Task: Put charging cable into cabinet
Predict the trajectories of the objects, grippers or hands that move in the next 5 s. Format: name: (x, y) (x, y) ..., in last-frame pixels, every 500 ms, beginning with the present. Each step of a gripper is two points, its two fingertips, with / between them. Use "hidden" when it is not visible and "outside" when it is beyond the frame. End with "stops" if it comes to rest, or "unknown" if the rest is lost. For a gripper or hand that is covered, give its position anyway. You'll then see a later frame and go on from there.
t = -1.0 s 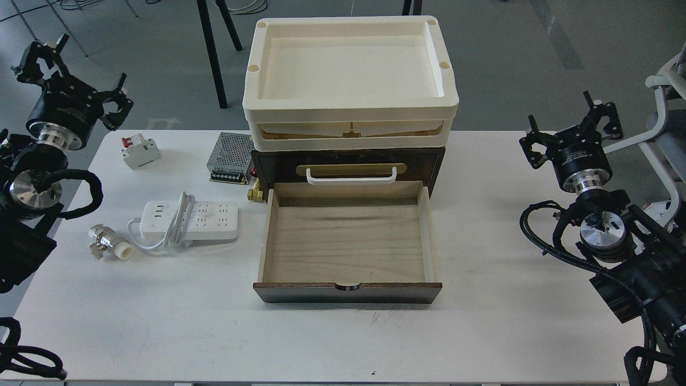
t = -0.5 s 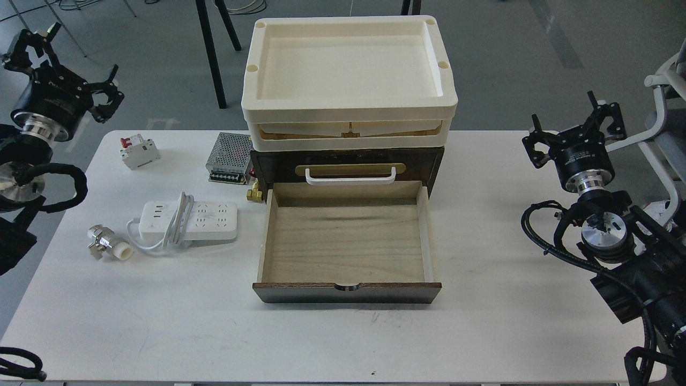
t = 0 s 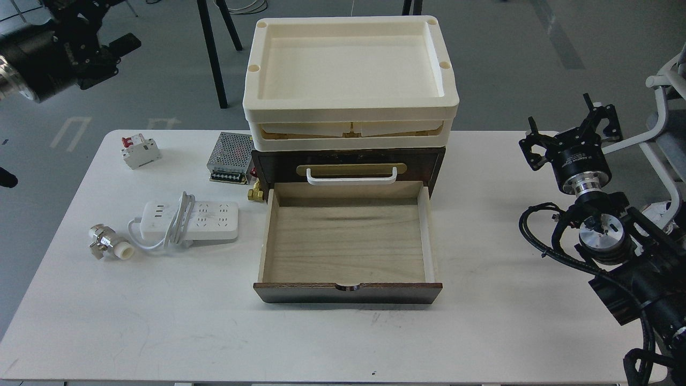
white power strip with wrapped cable: (188, 221) (188, 221) (186, 220) (185, 220) (184, 216) (140, 148) (196, 24) (350, 104) (422, 241) (374, 234) (349, 237)
robot's left gripper: (143, 1)/(143, 45) (184, 155)/(147, 138) (200, 208)/(168, 194) (187, 213)/(173, 208) (179, 210)/(176, 209) (128, 139)/(125, 139) outside (399, 110)/(396, 107) (400, 230)/(398, 228) (352, 222)/(349, 221) (331, 222)/(313, 217)

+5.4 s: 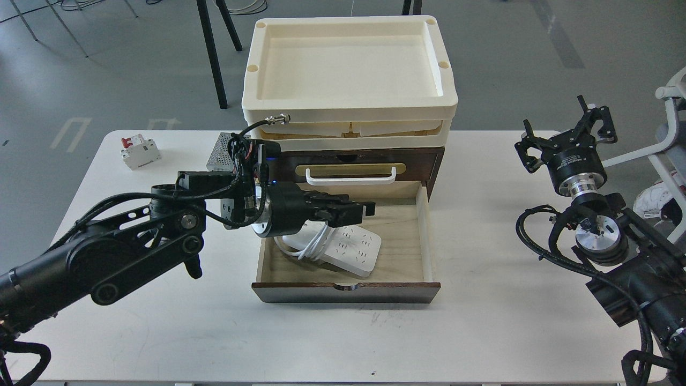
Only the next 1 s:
robot's left gripper: (369, 211)/(337, 202) outside (55, 15)/(116, 50)

